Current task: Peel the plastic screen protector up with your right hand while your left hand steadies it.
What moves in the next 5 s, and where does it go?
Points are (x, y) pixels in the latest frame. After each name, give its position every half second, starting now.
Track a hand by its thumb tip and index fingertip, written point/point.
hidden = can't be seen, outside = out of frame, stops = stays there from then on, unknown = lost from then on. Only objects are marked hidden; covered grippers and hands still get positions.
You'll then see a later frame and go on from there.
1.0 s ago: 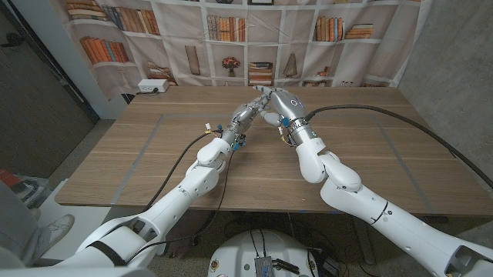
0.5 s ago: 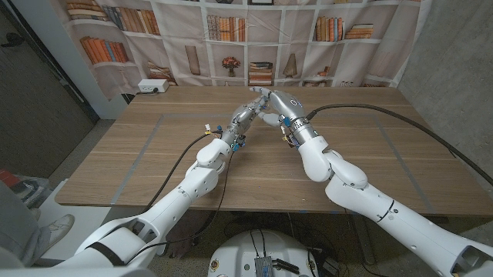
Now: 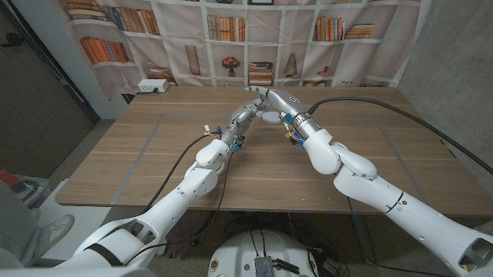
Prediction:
clear plastic film: (260, 106) (260, 106) (261, 106) (266, 103) (271, 98) (276, 94) (279, 91) (280, 88) (280, 86) (276, 84) (272, 81)
right robot hand: (257, 113)/(255, 109) (257, 112)/(255, 109) (259, 108)/(258, 105) (266, 101)/(264, 99) (276, 91)/(273, 93) (283, 84)/(280, 85) (286, 79)/(283, 81) (289, 74)/(286, 76) (289, 72)/(286, 74) (284, 70)/(281, 72) (279, 67)/(277, 69)

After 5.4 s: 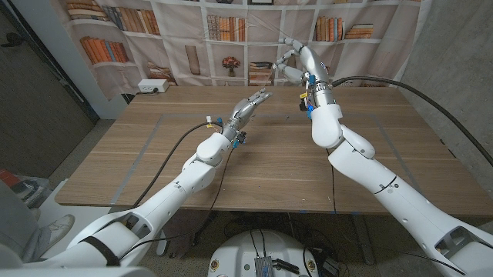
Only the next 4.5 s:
clear plastic film: (270, 78) (267, 78) (264, 79) (263, 80) (263, 80) (262, 81) (264, 76) (267, 70) (273, 65) (279, 65)
clear plastic screen protector: (267, 102) (267, 102) (266, 103) (264, 104) (264, 105) (263, 105) (260, 107) (257, 107) (253, 103) (248, 101)
left robot hand: (264, 89)/(272, 94) (264, 90)/(270, 95) (263, 89)/(269, 98) (262, 89)/(264, 95) (261, 88)/(270, 102) (260, 90)/(269, 102) (256, 90)/(266, 102) (251, 90)/(263, 102) (244, 91)/(255, 102) (236, 90)/(247, 103)
right robot hand: (276, 65)/(273, 67) (270, 65)/(267, 65) (268, 66)/(265, 67) (268, 67)/(265, 68) (267, 68)/(264, 69) (267, 68)/(264, 70) (273, 62)/(269, 63) (280, 56)/(275, 58) (285, 51)/(281, 53) (290, 51)/(286, 53)

